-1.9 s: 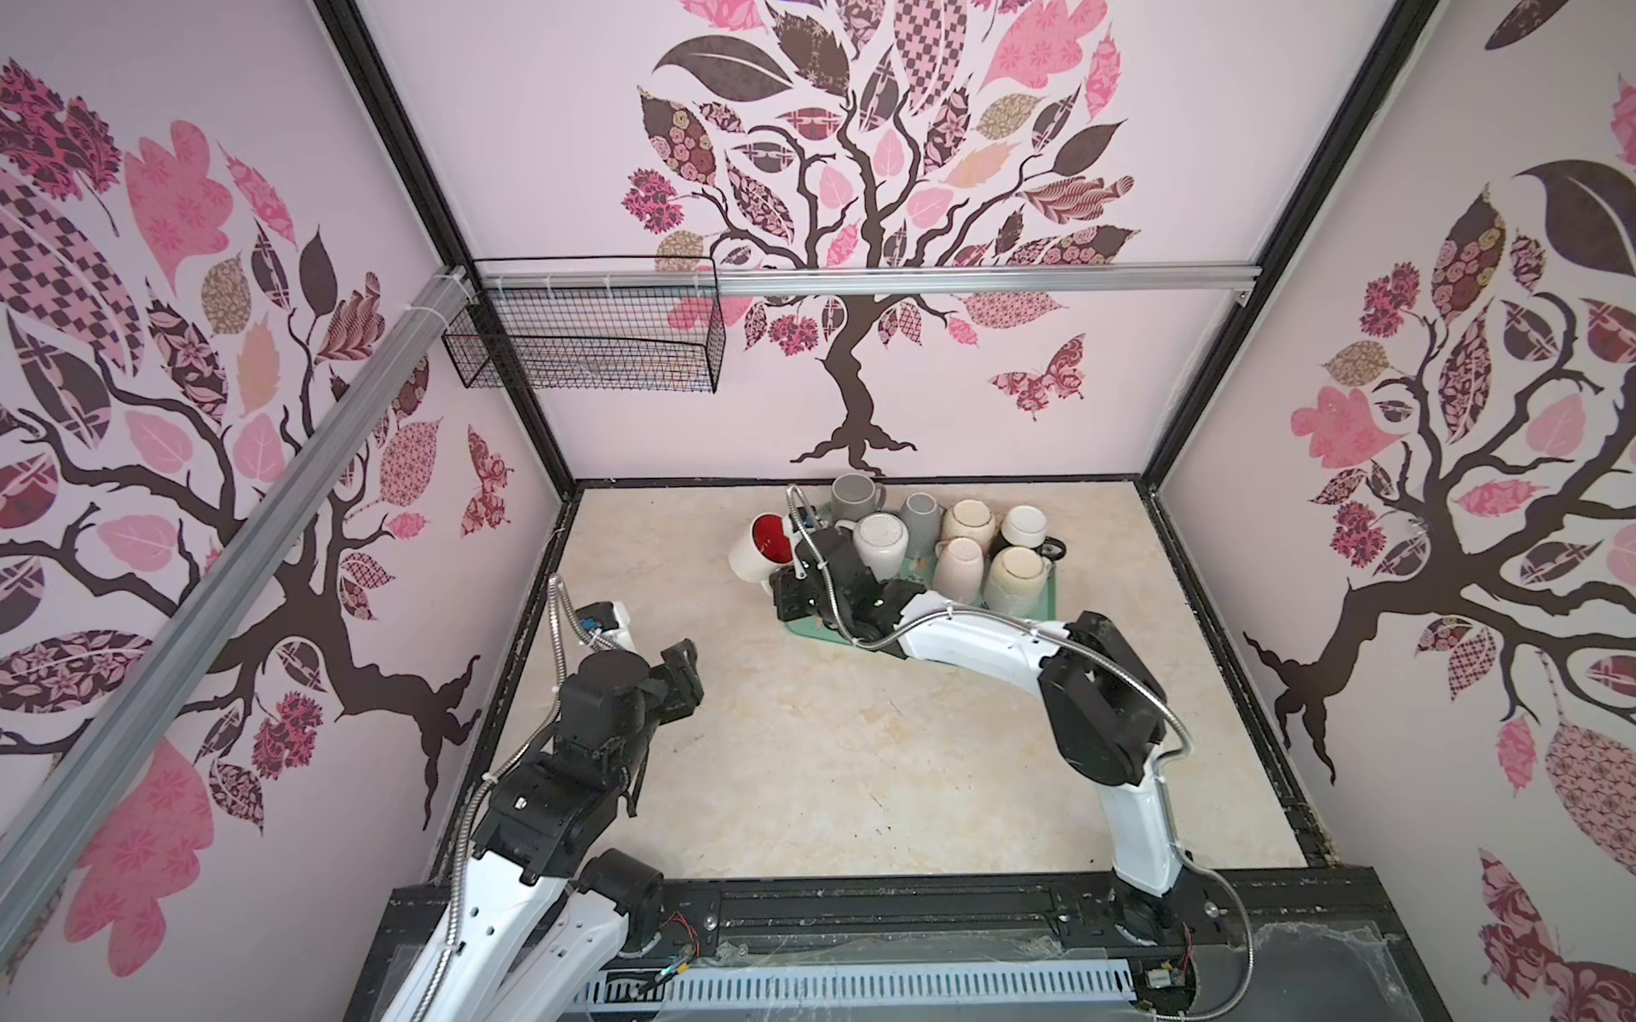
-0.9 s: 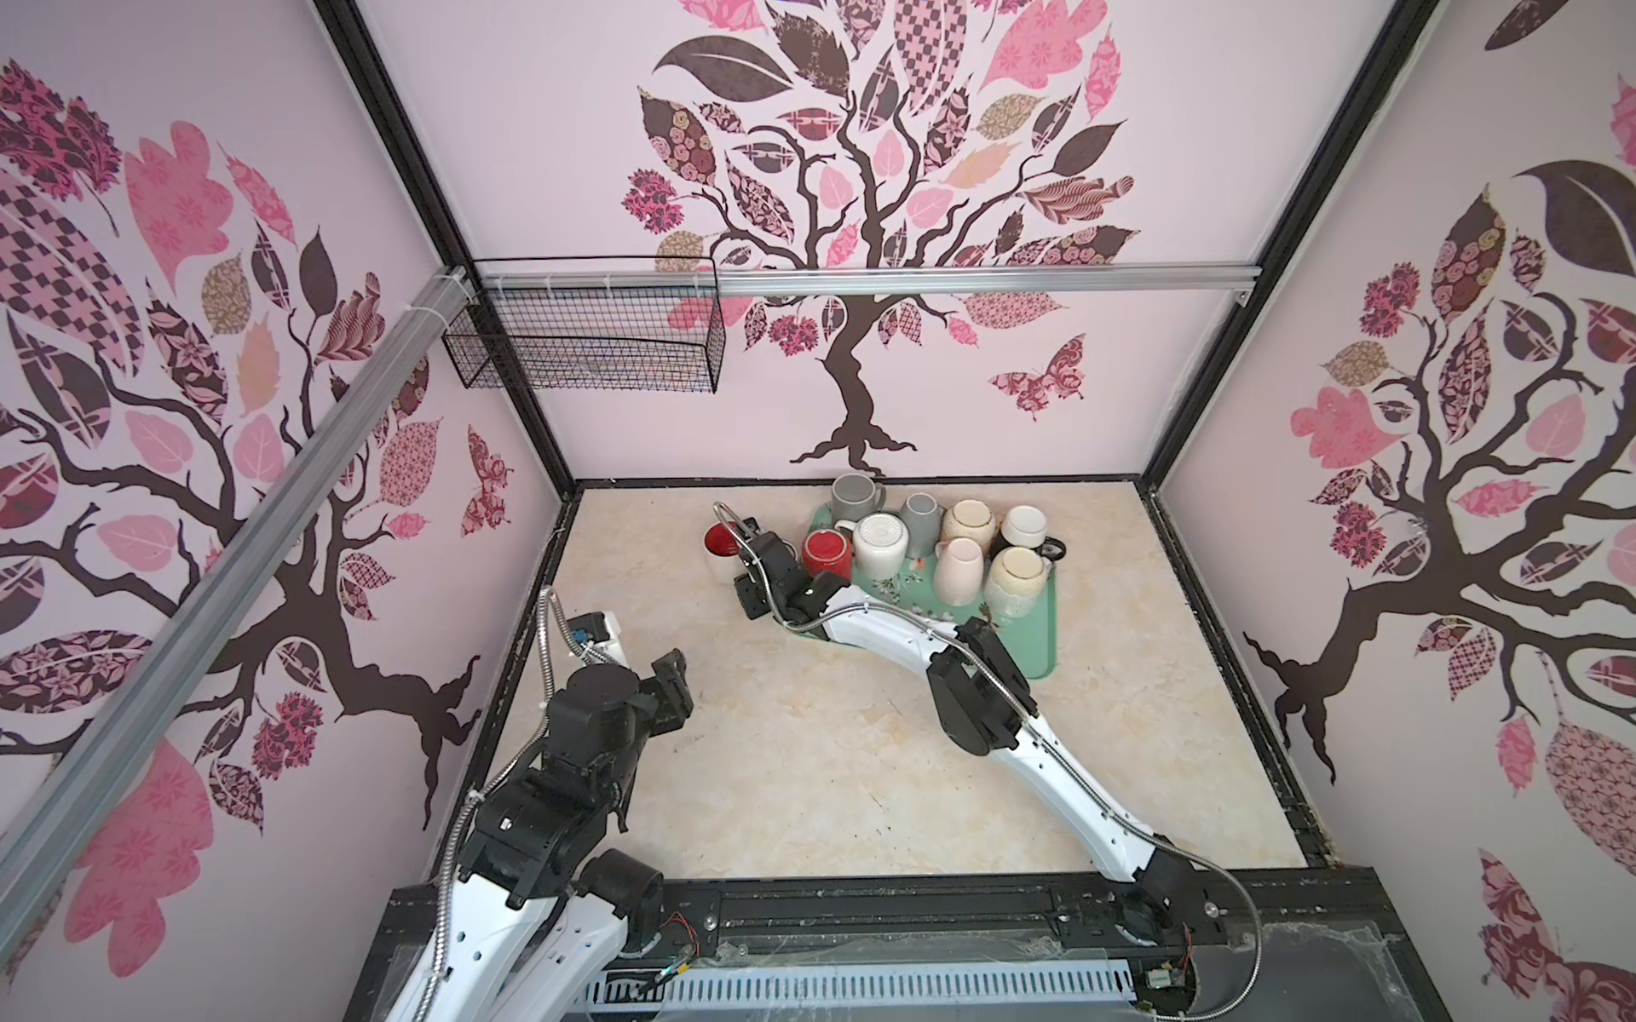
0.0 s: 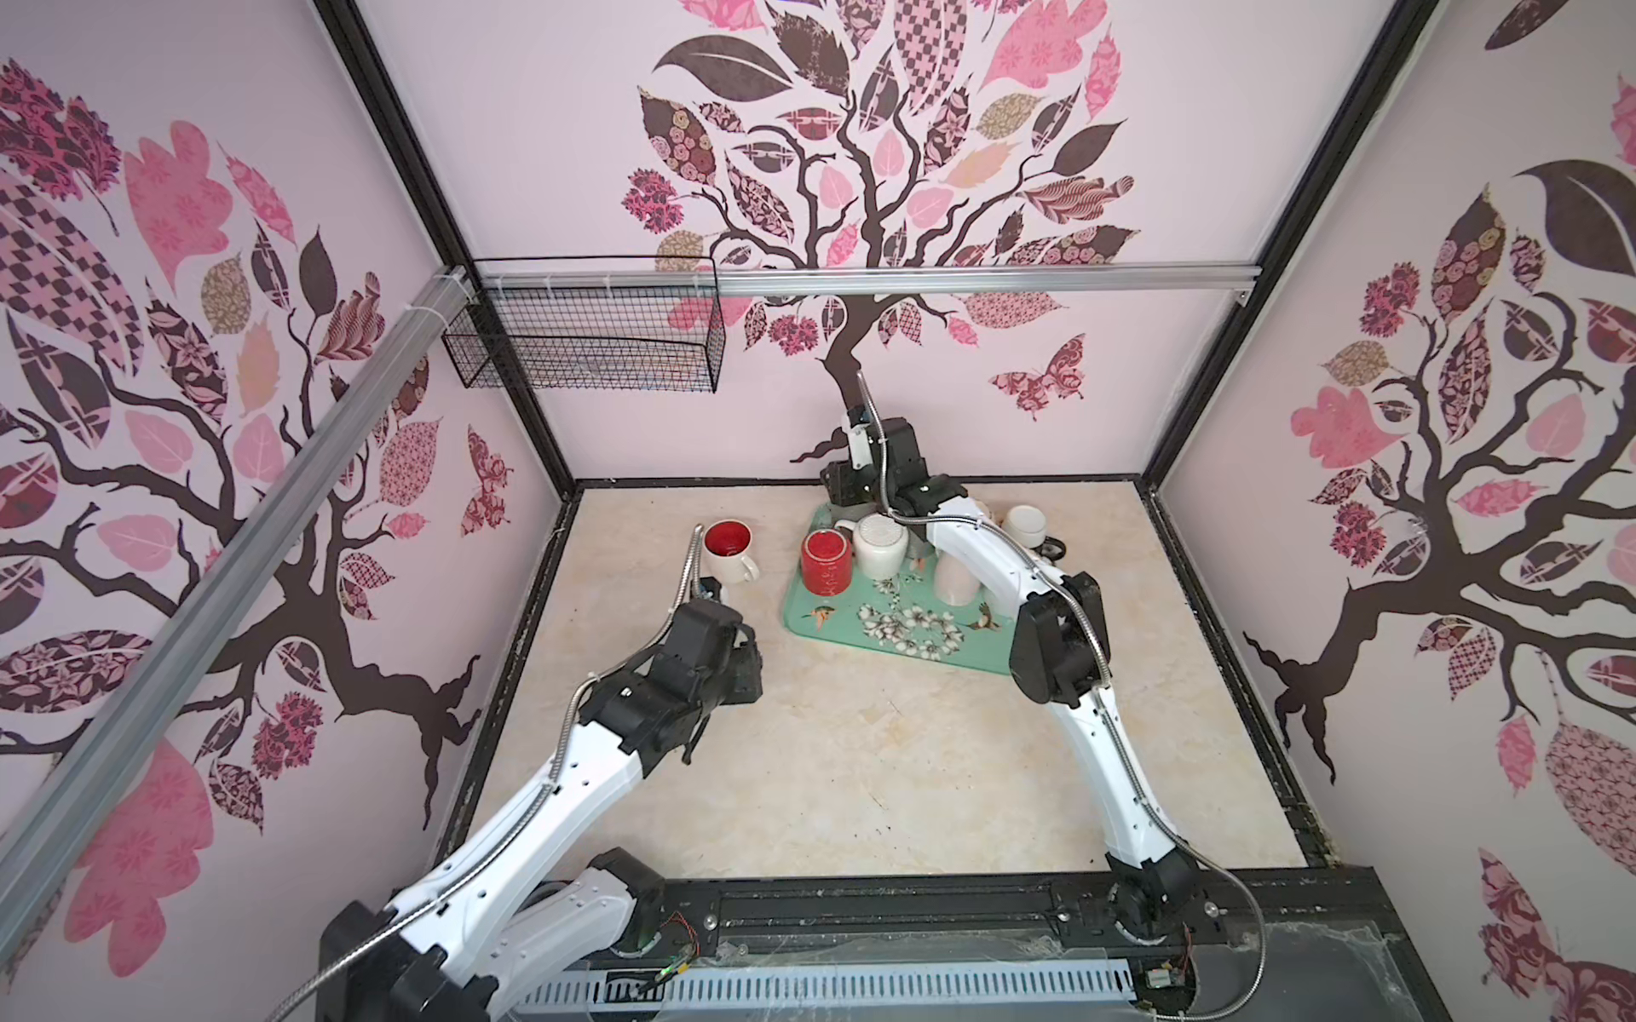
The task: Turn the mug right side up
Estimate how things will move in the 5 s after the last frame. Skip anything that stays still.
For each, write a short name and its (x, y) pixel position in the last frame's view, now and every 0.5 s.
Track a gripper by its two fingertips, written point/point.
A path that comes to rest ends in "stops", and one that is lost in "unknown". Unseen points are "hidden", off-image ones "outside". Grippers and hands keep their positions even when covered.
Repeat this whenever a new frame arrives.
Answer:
red mug: (826, 562) (826, 568) (848, 593) (870, 611) (879, 613) (879, 613) (925, 618) stops
robot's left gripper: (721, 661)/(759, 659) (770, 643)/(805, 640) (784, 637)/(813, 629) (820, 641)/(845, 632) (821, 621)/(837, 615) (840, 613)/(847, 610) (897, 634)/(906, 634) (878, 586)/(896, 583) (910, 575)/(929, 572) (912, 580)/(929, 578) (885, 596)/(903, 594)
robot's right gripper: (817, 471)/(842, 465) (802, 522)/(821, 514) (826, 544)/(843, 537) (866, 569)/(886, 564) (900, 566)/(928, 563) (914, 574)/(932, 574) (884, 559)/(900, 558) (934, 578)/(961, 577) (945, 652)/(969, 653) (936, 655)/(958, 656) (933, 662)/(956, 664)

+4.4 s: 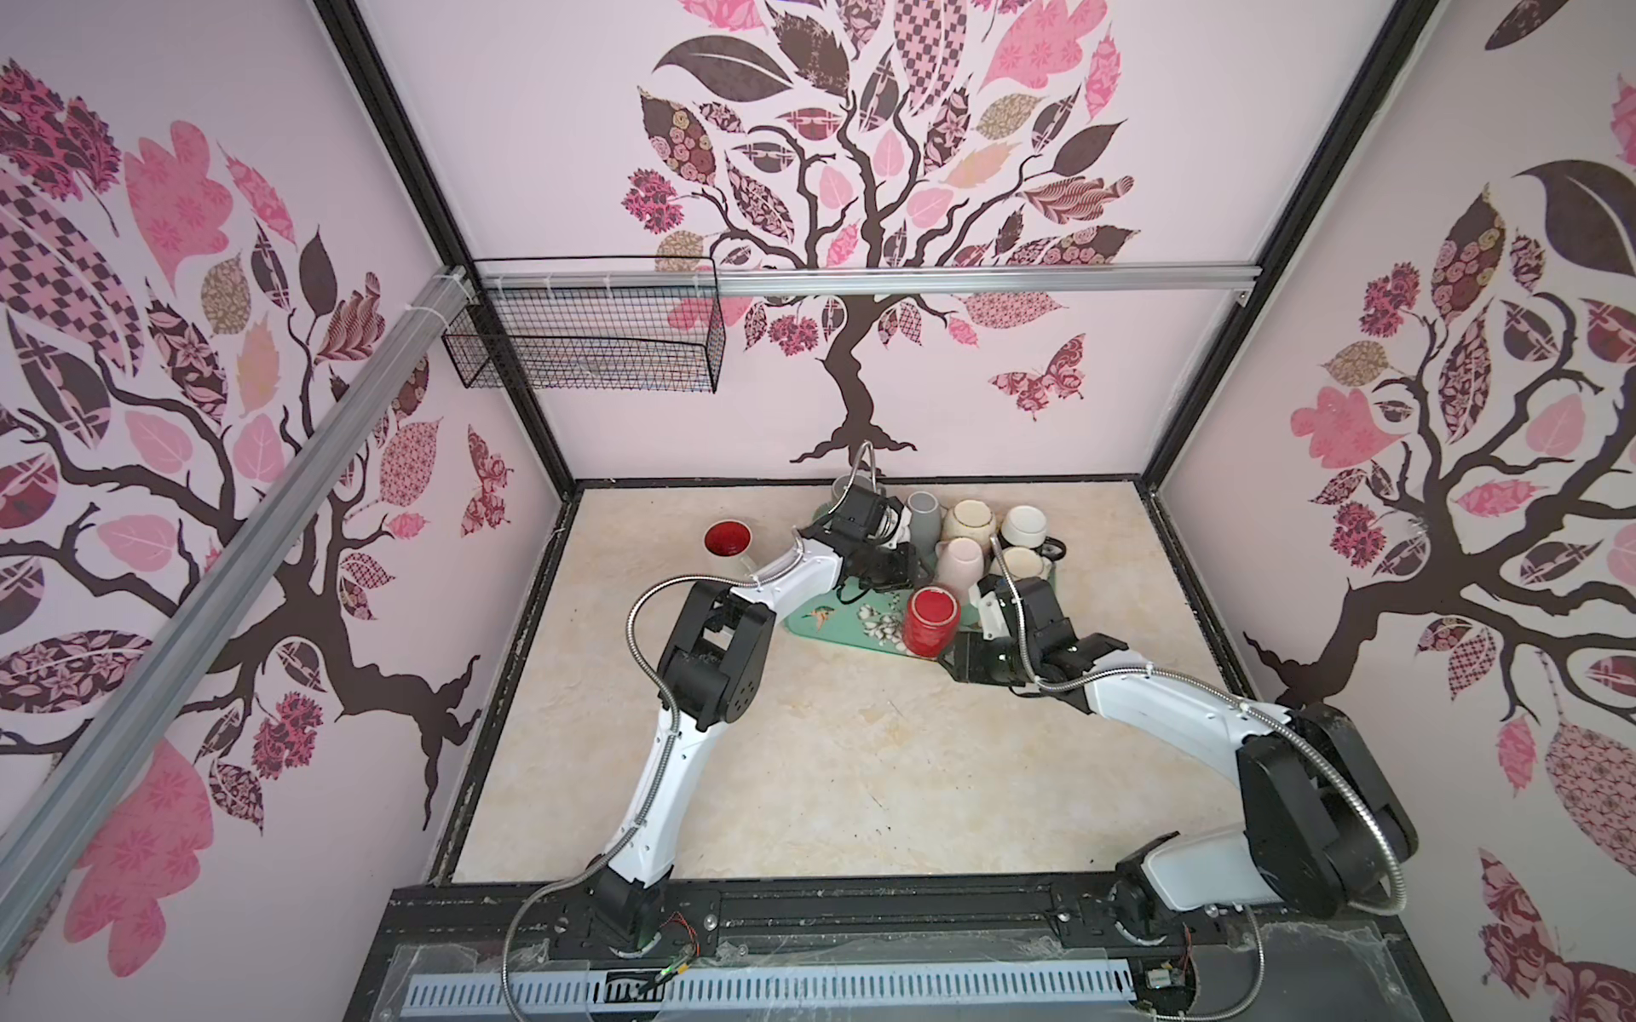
red mug: (928, 618) (925, 621) (924, 621) (924, 620) (926, 618) (927, 615) (918, 598) (899, 566) (888, 543) (892, 534) (910, 585)
robot's left gripper: (913, 579)/(931, 576) (889, 593)/(907, 591) (857, 628)/(874, 627) (879, 627)/(903, 645) (880, 630)/(897, 648) (896, 621)/(909, 638) (902, 632)/(905, 635) (897, 605)/(901, 609) (906, 562)/(909, 564) (916, 568)/(919, 569) (930, 606)/(931, 606)
robot's right gripper: (938, 655)/(960, 656) (933, 662)/(956, 663) (929, 651)/(954, 652) (926, 639)/(951, 640) (934, 654)/(959, 655) (934, 654)/(959, 654) (937, 649)/(963, 650) (946, 635)/(968, 640) (937, 619)/(943, 624) (940, 627)/(951, 634) (952, 651)/(973, 659)

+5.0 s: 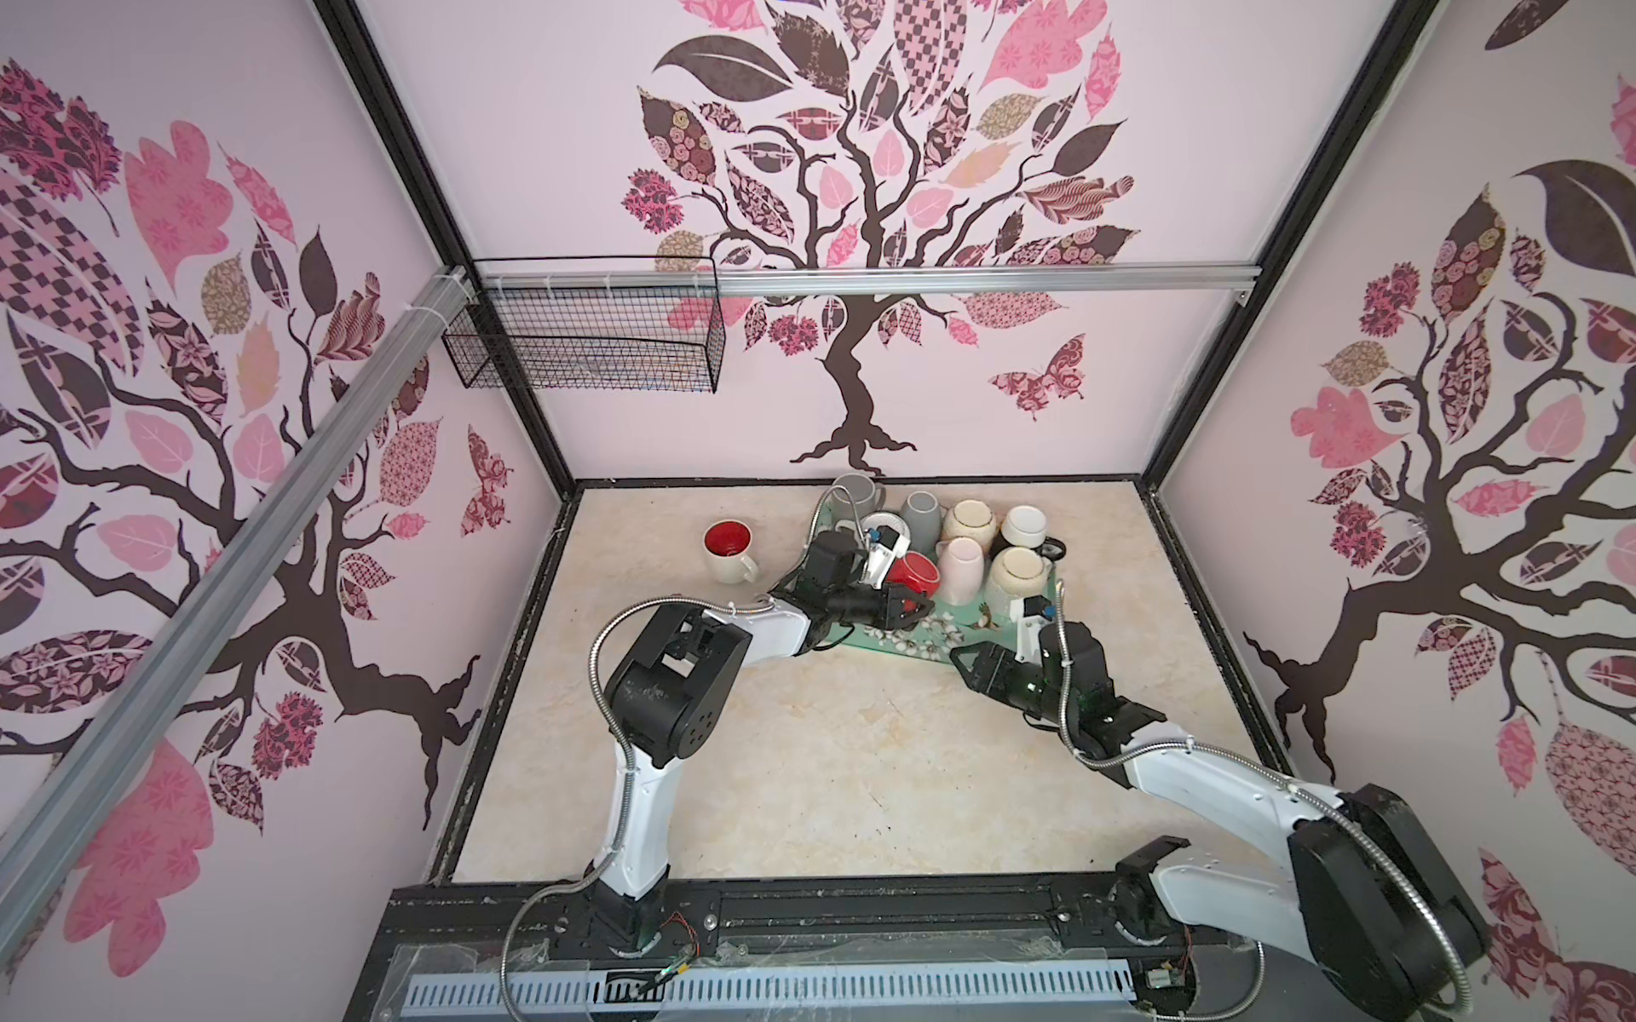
red mug: (910, 585) (902, 585) (905, 586) (907, 587) (907, 590) hidden hidden hidden hidden (884, 583) (899, 547)
robot's left gripper: (930, 606)/(931, 606) (920, 601)/(923, 602) (899, 604)/(909, 607) (883, 620)/(909, 627) (874, 608)/(900, 613) (894, 612)/(922, 620) (886, 603)/(908, 608) (888, 602)/(896, 604) (872, 607)/(879, 609) (867, 609)/(874, 610) (887, 562)/(893, 562)
robot's right gripper: (952, 651)/(973, 659) (943, 622)/(968, 629) (922, 578)/(952, 583) (925, 565)/(953, 570) (953, 604)/(976, 612) (966, 622)/(989, 632) (970, 624)/(992, 634) (968, 633)/(990, 642) (963, 645)/(983, 655) (945, 647)/(957, 660) (943, 621)/(946, 631)

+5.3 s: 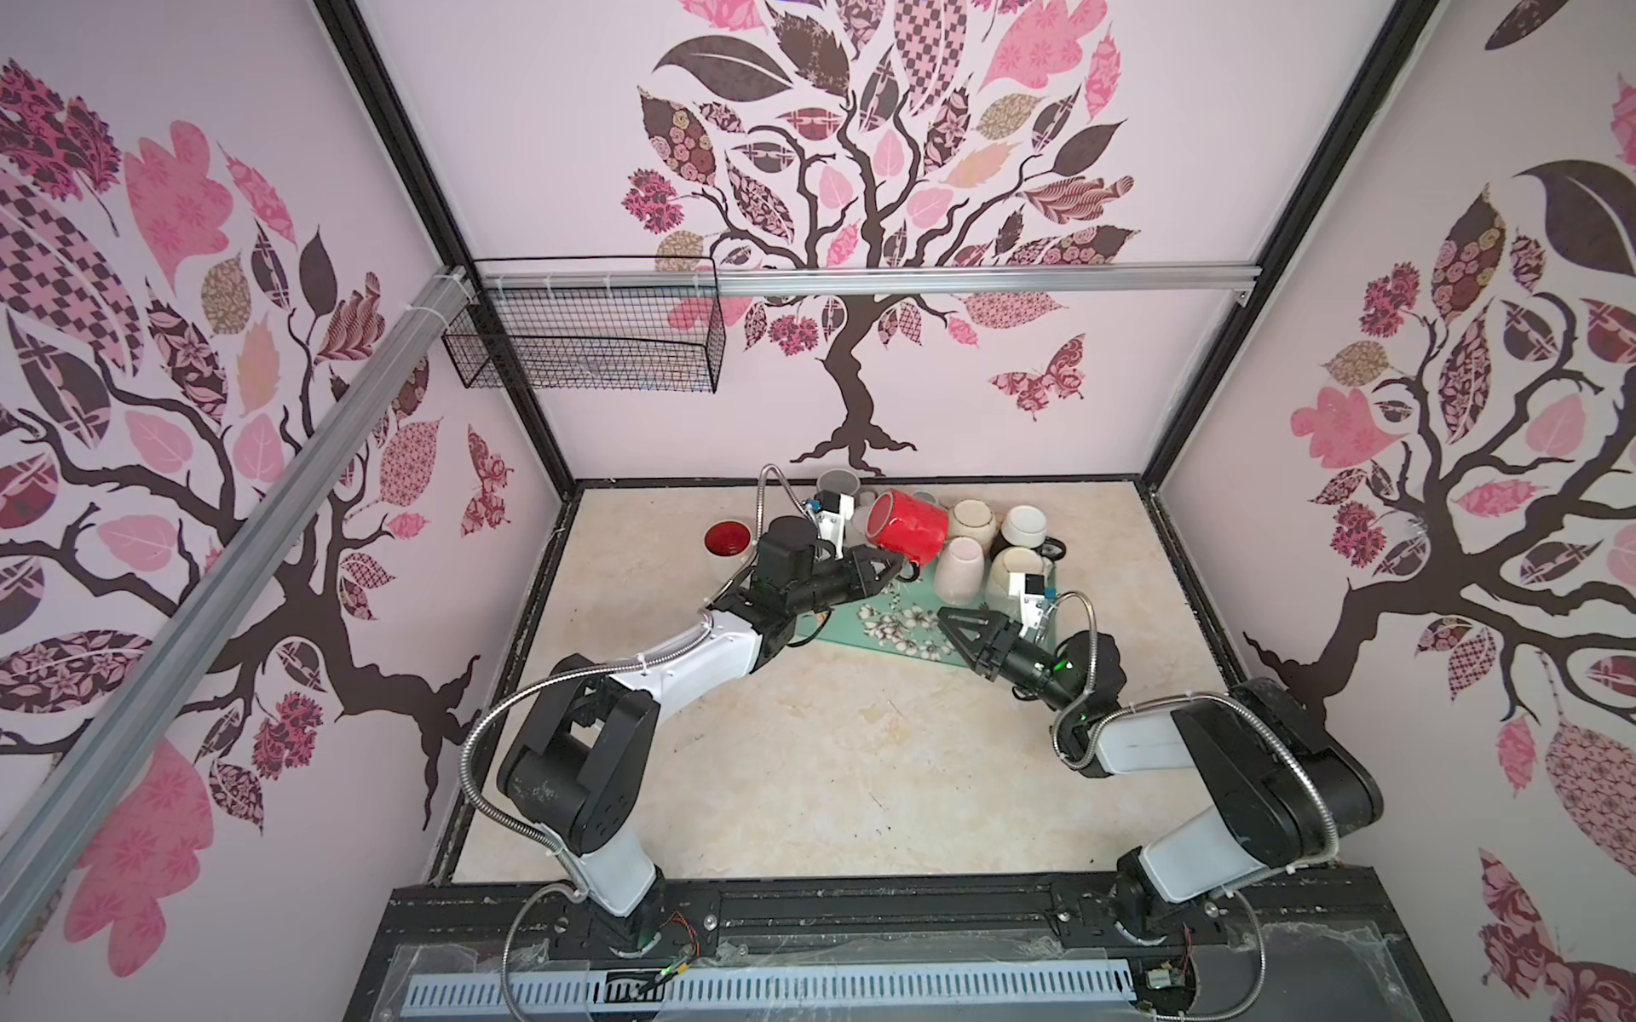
red mug: (907, 526) (913, 522) (915, 518) (913, 511) (910, 511) (904, 515) (882, 526) (810, 565) (764, 593) (739, 598) (719, 600)
robot's left gripper: (897, 561)/(902, 559) (906, 558)/(910, 556) (909, 553)/(912, 551) (910, 549)/(913, 546) (906, 552)/(908, 549) (887, 558)/(897, 550) (808, 572)/(830, 560) (675, 622)/(710, 603) (635, 657)/(675, 635) stops
robot's right gripper: (944, 614)/(944, 621) (940, 583)/(938, 588) (929, 570)/(925, 576) (924, 553)/(921, 557) (920, 554)/(918, 556) (919, 554)/(917, 556) (888, 559)/(890, 562) (818, 592)/(823, 592) (771, 618)/(778, 616) (750, 622)/(763, 617) (740, 615)/(763, 606)

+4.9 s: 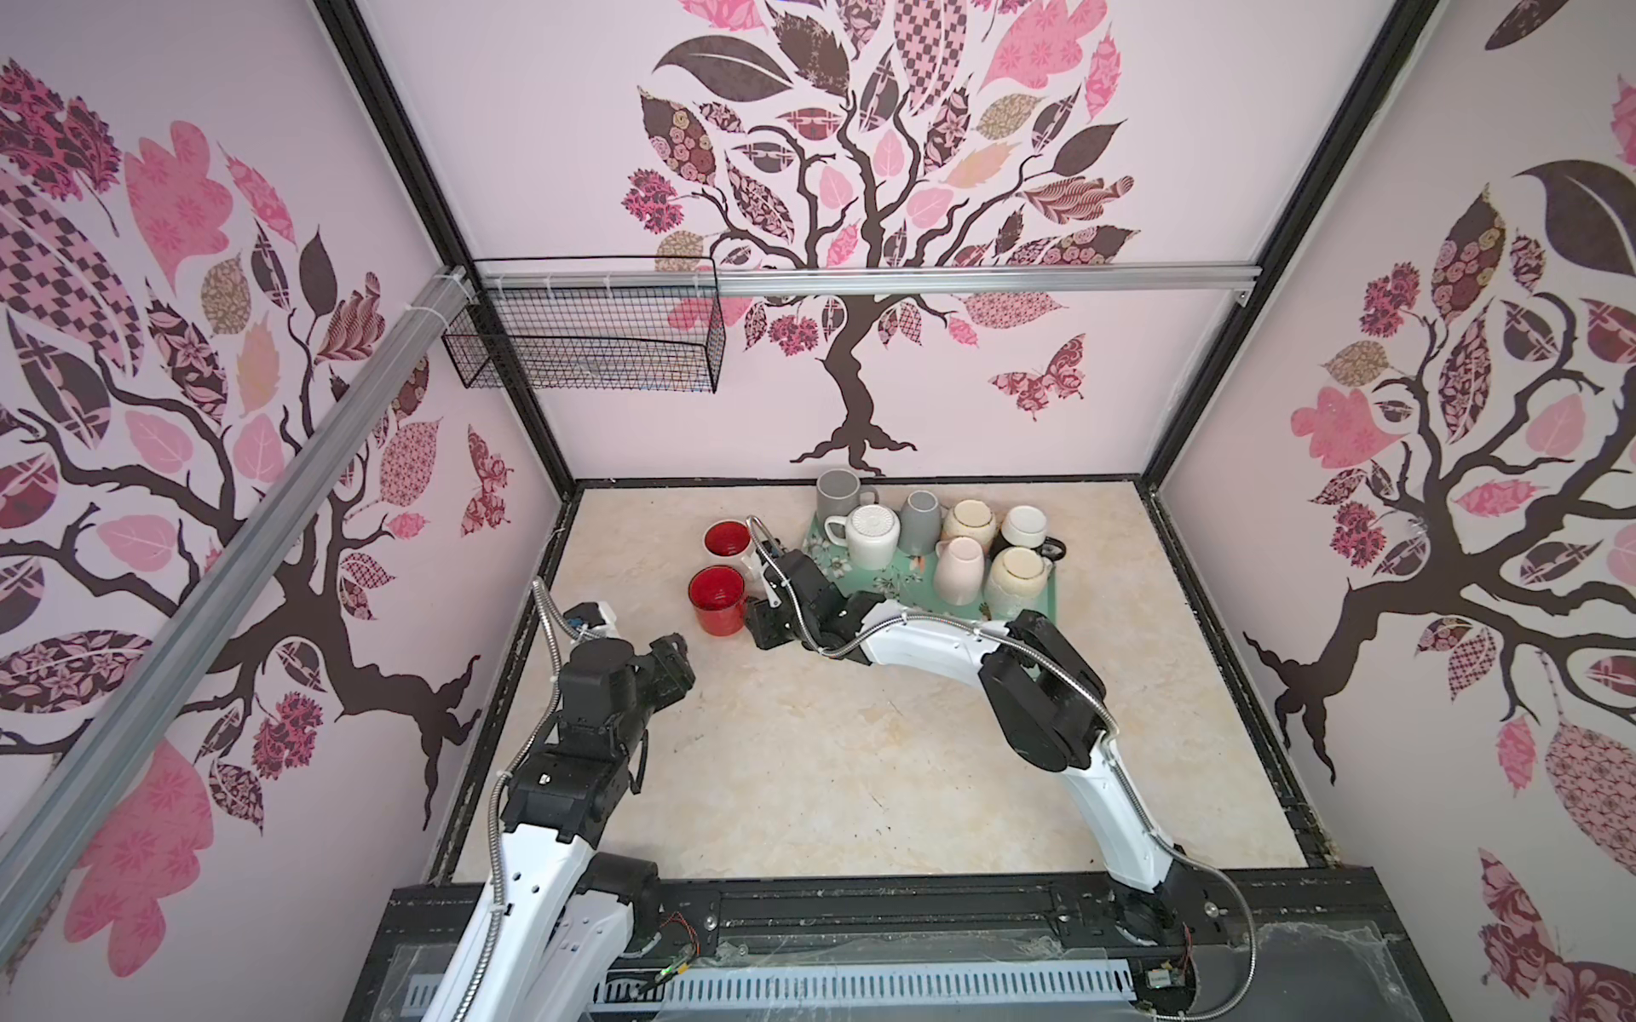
cream mug with tan base: (1015, 580) (1015, 580) (1015, 580) (1013, 582) (993, 606) (961, 625) (918, 619) (894, 610) (914, 596) (920, 600) hidden
robot's left gripper: (640, 660)/(682, 640) (696, 655)/(734, 644) (842, 619)/(878, 625) (904, 651)/(933, 660) (908, 662)/(935, 672) (898, 671)/(924, 678) (871, 665)/(897, 667) (843, 632)/(864, 629) (872, 611)/(892, 608) (888, 624)/(920, 630) (884, 621)/(914, 627)
robot's right gripper: (740, 615)/(762, 607) (800, 597)/(828, 588) (1005, 528)/(1031, 537) (1032, 536)/(1039, 539) (1028, 577)/(1034, 581) (990, 631)/(995, 634) (943, 627)/(948, 630) (911, 623)/(916, 625) (907, 619)/(912, 621) (955, 613)/(962, 617) (969, 620)/(975, 624)

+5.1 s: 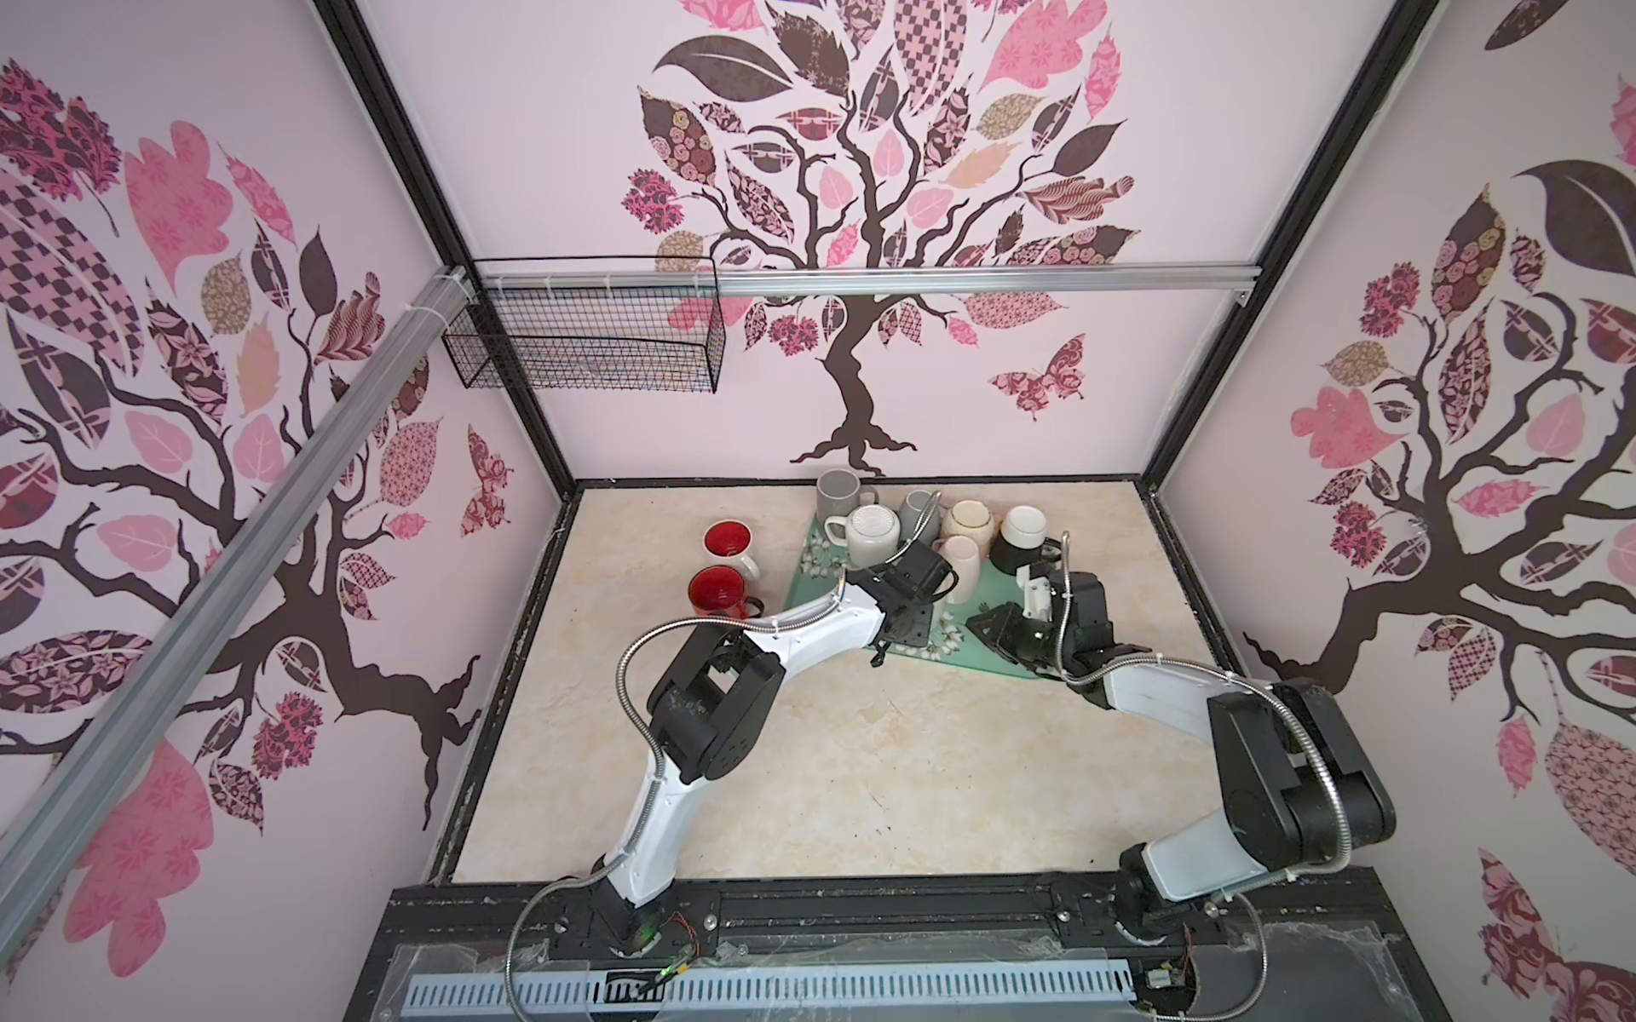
cream mug with tan base: hidden hidden (884, 588) (868, 564) (878, 539) (883, 535) (884, 528) (881, 525) (877, 545) (860, 583) (838, 606)
robot's left gripper: (885, 619)/(913, 624) (888, 615)/(897, 617) (867, 615)/(876, 615) (859, 598)/(866, 595) (881, 572)/(885, 568) (885, 571)/(889, 566) (888, 567)/(890, 561) (887, 560)/(890, 555) (865, 583)/(876, 570) (772, 611)/(794, 598) (695, 633)/(724, 621)
robot's right gripper: (968, 619)/(975, 623) (967, 618)/(974, 622) (955, 623)/(961, 628) (933, 624)/(936, 632) (912, 602)/(910, 611) (907, 579)/(905, 587) (895, 570)/(893, 578) (893, 562)/(891, 567) (886, 571)/(886, 576) (890, 597)/(894, 601) (825, 641)/(833, 640)

